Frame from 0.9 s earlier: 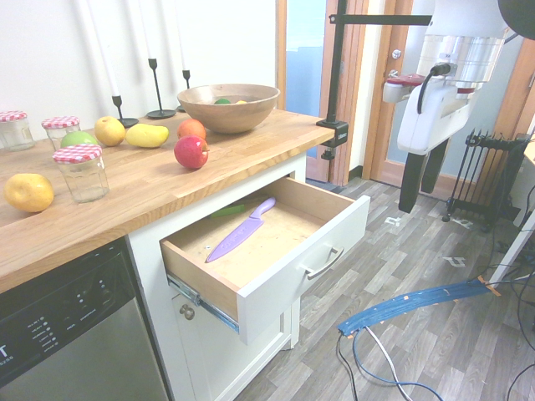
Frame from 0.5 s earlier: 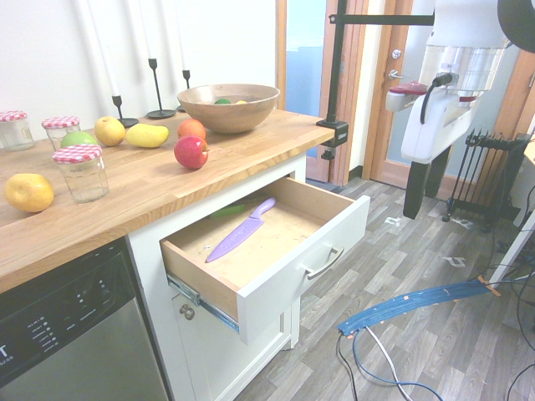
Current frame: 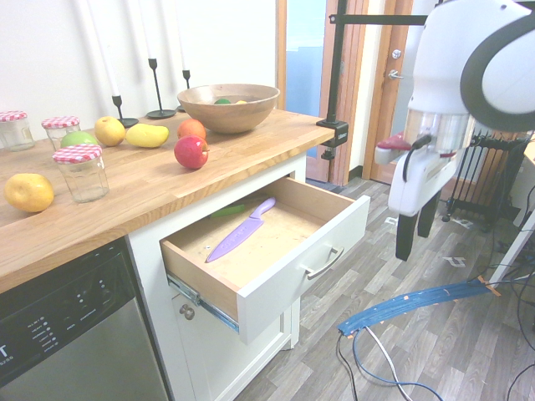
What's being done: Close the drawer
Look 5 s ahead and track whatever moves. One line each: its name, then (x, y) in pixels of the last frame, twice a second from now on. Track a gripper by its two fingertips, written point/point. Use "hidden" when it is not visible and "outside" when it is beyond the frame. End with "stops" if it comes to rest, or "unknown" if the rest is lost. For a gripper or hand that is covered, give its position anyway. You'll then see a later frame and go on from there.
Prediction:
white wooden drawer: (267, 252) (267, 252) (267, 252) (267, 252) (267, 252) (267, 252) (262, 249) (252, 243) (243, 238) (238, 234) (234, 232)
purple knife: (242, 230) (242, 230) (242, 230) (242, 230) (242, 230) (242, 230) (236, 227) (222, 221) (211, 216) hidden hidden
robot gripper: (401, 259)/(423, 236) (376, 288)/(397, 264) (362, 284)/(380, 266) (349, 281)/(362, 268) (349, 270)/(355, 267) (331, 261)/(335, 260) (312, 260)/(316, 257) (296, 248)/(299, 246) (280, 237)/(284, 236) (268, 229)/(272, 227) (256, 216)/(260, 215)

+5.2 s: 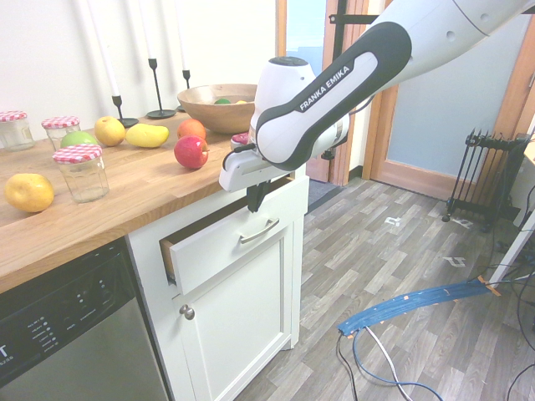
robot gripper: (252, 211)/(256, 210) (258, 217)/(262, 216) (277, 236)/(281, 234) (289, 243)/(293, 241) (283, 252)/(287, 251) (267, 241)/(270, 239) (263, 231)/(266, 229) (250, 210)/(253, 208) (268, 213)/(271, 212) (305, 198)/(310, 196) (341, 192)/(347, 190)

